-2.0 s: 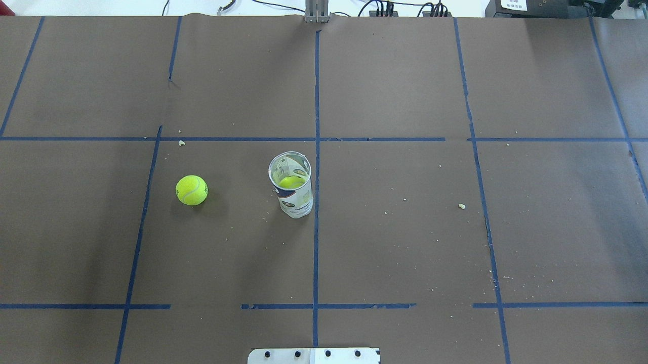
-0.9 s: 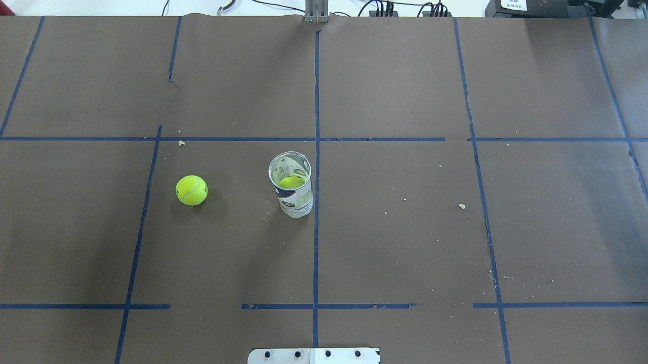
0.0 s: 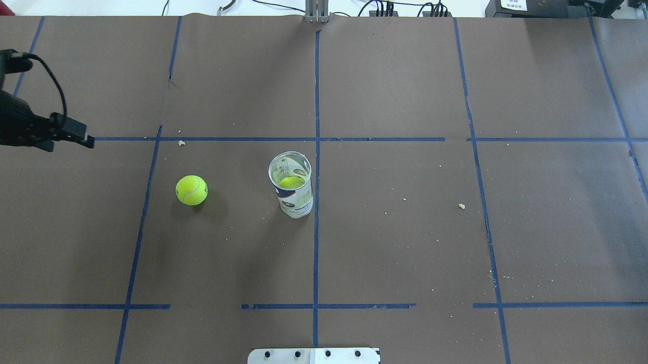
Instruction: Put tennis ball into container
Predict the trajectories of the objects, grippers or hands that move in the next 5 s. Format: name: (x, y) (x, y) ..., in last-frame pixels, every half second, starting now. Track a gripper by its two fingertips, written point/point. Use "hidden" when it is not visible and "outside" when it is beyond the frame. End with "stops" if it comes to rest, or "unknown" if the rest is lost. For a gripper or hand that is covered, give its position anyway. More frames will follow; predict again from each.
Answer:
yellow tennis ball: (191, 190) (191, 190) (191, 190) (191, 190) (191, 190) (191, 190) (192, 184) (216, 177) (250, 171) (284, 165) (287, 167)
robot's left gripper: (51, 147)/(89, 144) (129, 172)/(168, 167) (160, 174)/(199, 170) (170, 186)/(208, 183) (174, 187)/(211, 184) (177, 191)/(211, 188) (184, 187)/(210, 185) (193, 162)/(223, 154) (240, 159)/(271, 144) (272, 170)/(303, 156) (270, 173)/(301, 160)

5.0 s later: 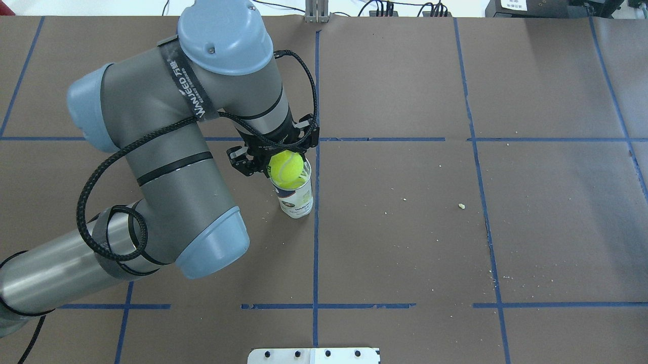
robot's left gripper: (270, 173)/(301, 160) (270, 173)/(300, 160) (269, 173)/(302, 159) (266, 174)/(306, 157) (215, 149)/(257, 140) (79, 96)/(121, 98) outside outside outside outside outside

